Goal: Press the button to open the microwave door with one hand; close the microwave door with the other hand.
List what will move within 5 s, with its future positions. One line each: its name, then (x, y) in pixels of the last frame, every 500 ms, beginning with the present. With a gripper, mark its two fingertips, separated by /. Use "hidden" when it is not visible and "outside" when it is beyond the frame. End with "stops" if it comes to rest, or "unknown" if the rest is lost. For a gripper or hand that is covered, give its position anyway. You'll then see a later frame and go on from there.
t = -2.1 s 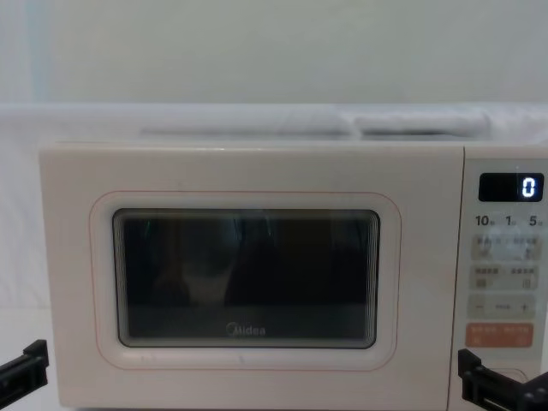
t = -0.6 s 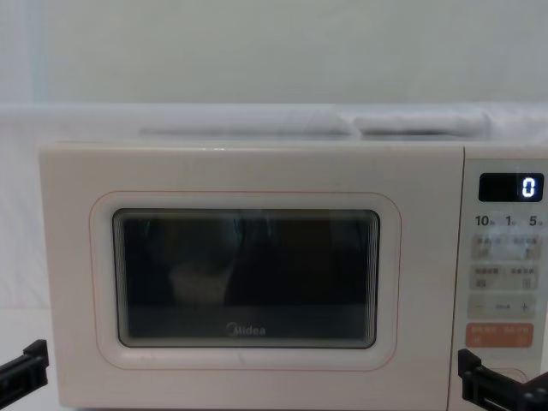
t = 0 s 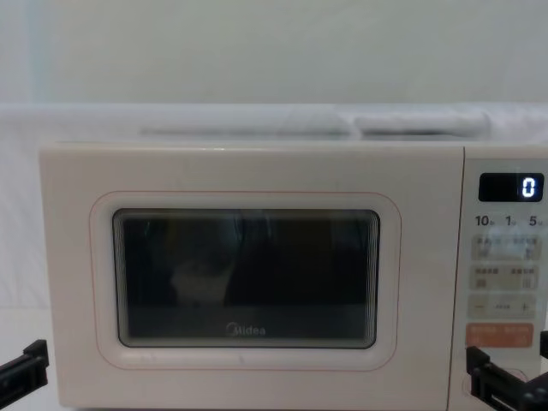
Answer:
right gripper: (472, 354)/(545, 340) (494, 351)/(527, 344) (508, 350)/(523, 348) (517, 355)/(528, 353) (515, 378)/(526, 377) (508, 392)/(518, 390) (503, 392)/(513, 390) (500, 389)/(510, 388) (497, 385)/(507, 384) (493, 382)/(503, 381) (490, 379)/(500, 378)

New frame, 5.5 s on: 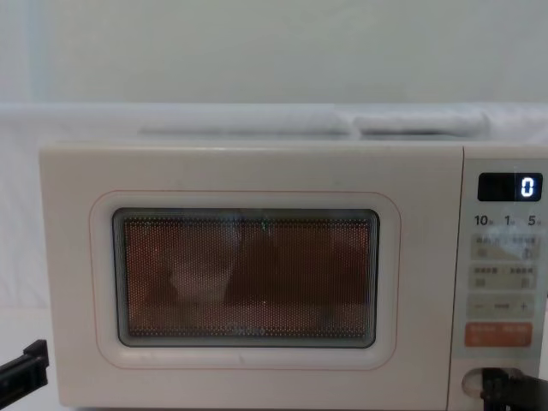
cream microwave door with window: (252, 277) (258, 285) (167, 291) (41, 294) stops
right gripper: (486, 376)/(497, 375) (488, 376)/(498, 375) (499, 380)/(509, 379) (513, 386)/(523, 384) outside outside outside (546, 378)/(546, 377) stops

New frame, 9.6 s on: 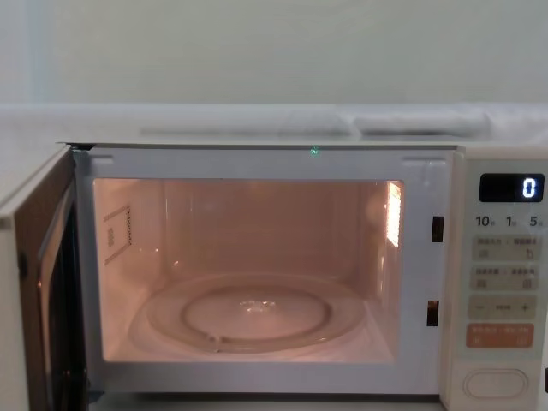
cream microwave door with window: (41, 293) (90, 293) (186, 292) (235, 287) (258, 280) (260, 282) (258, 279) (256, 278) (253, 278) stops
left gripper: outside (41, 201)/(0, 204) (98, 208)/(52, 212) (167, 198)/(133, 200) (220, 173)/(209, 171) (223, 176)/(213, 174) (226, 192)/(216, 190) (226, 182)/(216, 181) (226, 181)/(216, 180) (223, 183)/(213, 182) (215, 169)/(204, 168)

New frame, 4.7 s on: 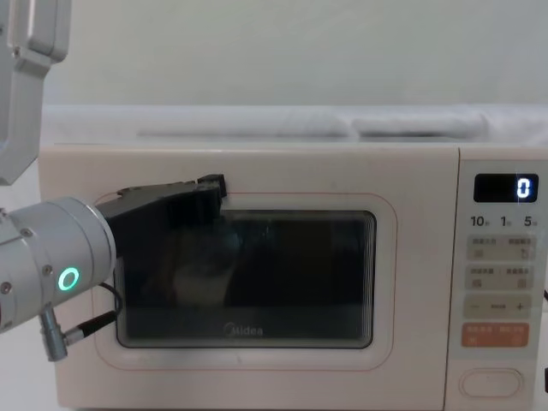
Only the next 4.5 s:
left gripper: (222, 184)/(211, 182) (210, 159)/(200, 158) (195, 171)/(179, 169) (135, 219)/(81, 218) (140, 294)/(55, 289) (120, 349)/(31, 347) (123, 345)/(33, 342) stops

